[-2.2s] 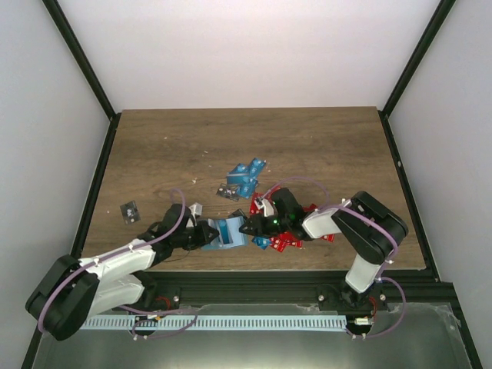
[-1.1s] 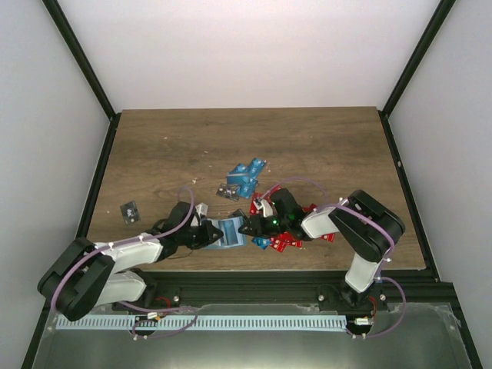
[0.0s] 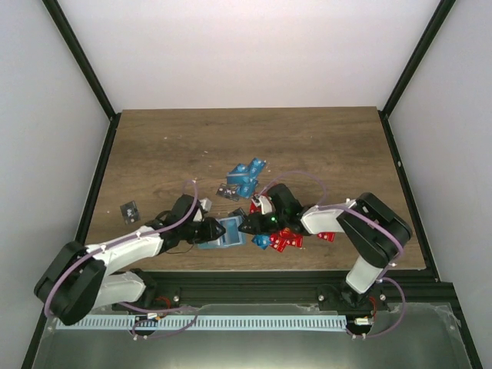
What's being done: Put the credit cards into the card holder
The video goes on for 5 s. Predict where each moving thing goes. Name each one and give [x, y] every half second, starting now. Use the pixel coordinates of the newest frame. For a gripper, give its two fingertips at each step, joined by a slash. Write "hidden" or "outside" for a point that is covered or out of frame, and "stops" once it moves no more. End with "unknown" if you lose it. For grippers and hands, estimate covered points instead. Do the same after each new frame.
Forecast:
blue credit card with dark stripe: [230, 231] [230, 231] [230, 231] [231, 230] [231, 229] [231, 229] [231, 229] [231, 229] [230, 228] hidden [204, 231]
robot's left gripper: [219, 232]/[225, 230] [220, 233]/[220, 233] [223, 235]/[223, 235] [226, 233]/[226, 233] [226, 233]/[226, 233] [226, 233]/[226, 233] [226, 233]/[226, 233] [227, 233]/[227, 233] [227, 233]/[227, 233] [220, 231]/[220, 230] [190, 230]/[194, 229]
robot's right gripper: [239, 229]/[246, 230] [238, 226]/[245, 226] [237, 228]/[244, 229] [233, 229]/[241, 230] [233, 230]/[241, 230] [231, 230]/[240, 229] [233, 229]/[243, 228] [231, 230]/[241, 229] [228, 229]/[237, 228] [217, 232]/[226, 231] [191, 232]/[199, 230]

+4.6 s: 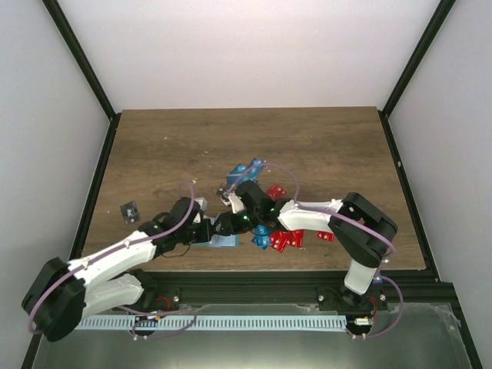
red credit card: [281, 242] [281, 242] [281, 242] [281, 242] [281, 242] [280, 245] [277, 254] [273, 263] stops
blue credit cards: [262, 238] [262, 238] [262, 238] [262, 238] [262, 238] [261, 240] [258, 248] [254, 256] stops
robot's left gripper: [214, 229]/[215, 229] [187, 231]/[191, 230] [209, 226]/[214, 225] [249, 222]/[260, 224] [272, 220]/[286, 228] [280, 229]/[292, 238] [277, 244]/[289, 253] [273, 248]/[285, 255] stops
robot's right gripper: [211, 231]/[220, 230] [188, 233]/[197, 231] [211, 227]/[223, 225] [269, 226]/[287, 230] [294, 236]/[312, 244] [293, 249]/[309, 258] [282, 263]/[297, 271] [277, 267]/[288, 275] [273, 269]/[278, 273] [274, 270]/[275, 271] [275, 268]/[275, 268]

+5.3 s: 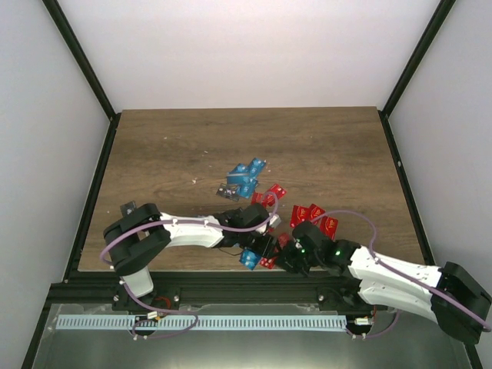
red credit card: [273, 257] [278, 239] [270, 214] [268, 208] [266, 204] [252, 184] [241, 181] [240, 184] [239, 185] [235, 202] [234, 218]
robot's left gripper: [269, 248]/[281, 252] [260, 239]/[273, 247] [240, 216]/[251, 220] [245, 200]/[250, 203] [256, 193]/[256, 193] [244, 178]/[244, 178] [229, 180]/[229, 180] [229, 185]/[229, 185] [228, 188]/[230, 188] [212, 197]/[221, 203] [221, 213]/[225, 218]
robot's right gripper: [274, 262]/[275, 262] [277, 250]/[277, 250] [276, 221]/[276, 221] [273, 215]/[273, 215] [270, 218]/[270, 218] [273, 219]/[273, 220] [271, 205]/[282, 210] [248, 194]/[253, 195] [241, 184]/[242, 184] [240, 201]/[240, 201] [237, 217]/[237, 217]

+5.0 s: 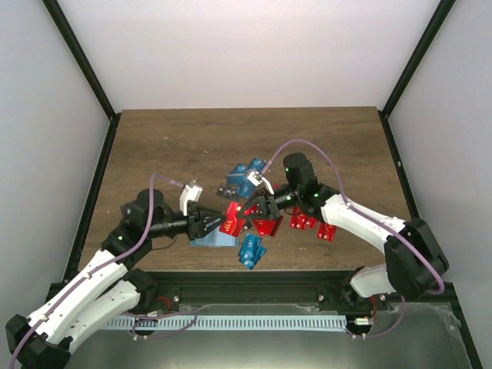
red credit card: [234, 219] [234, 220] [211, 216] [208, 219] [209, 223] [210, 227] [212, 229] [215, 230] [219, 230] [221, 229] [223, 228]
robot's left gripper: [222, 214]/[226, 218] [231, 221]/[231, 221] [210, 215]/[210, 215] [206, 222]/[206, 222] [208, 223]/[208, 223] [210, 228]/[210, 228] [211, 230]/[211, 230] [213, 232]/[213, 232] [217, 230]/[217, 230] stops
robot's right gripper: [237, 216]/[237, 216] [237, 218]/[237, 218] [237, 215]/[243, 212] [234, 223]/[240, 223] [233, 226]/[239, 227] [233, 231]/[238, 232] stops

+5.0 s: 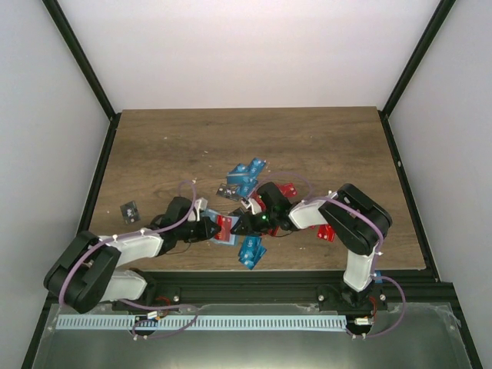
robot's right gripper: [231, 232]/[236, 233] [233, 229]/[238, 229] [235, 226]/[240, 226] [235, 223]/[240, 223] [235, 222]/[240, 222] [231, 219]/[237, 219] [232, 220]/[239, 221] [233, 223]/[239, 224] stops

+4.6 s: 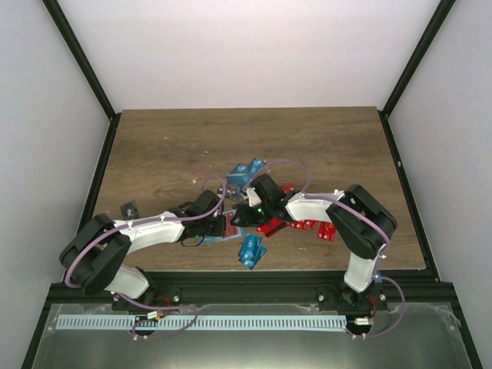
red credit card: [229, 225] [229, 225] [229, 225] [227, 225] hidden hidden [208, 227] [208, 227] hidden hidden [208, 227]
robot's left gripper: [223, 226]/[223, 226] [223, 226]/[223, 226] [223, 226]/[223, 226] [222, 226]/[222, 226] [218, 224]/[218, 224] [206, 218]/[208, 218] [198, 214]/[202, 213] [209, 218]/[214, 218] [234, 236]/[244, 240] [240, 245]/[251, 250] [250, 257]/[261, 263]
robot's right gripper: [231, 223]/[238, 223] [229, 224]/[236, 225] [228, 225]/[235, 225] [225, 227]/[232, 227] [218, 227]/[226, 226] [210, 227]/[219, 226] [200, 226]/[215, 224] [227, 224]/[244, 221] [258, 231]/[278, 234] [269, 254]/[285, 260] [264, 269]/[279, 277]

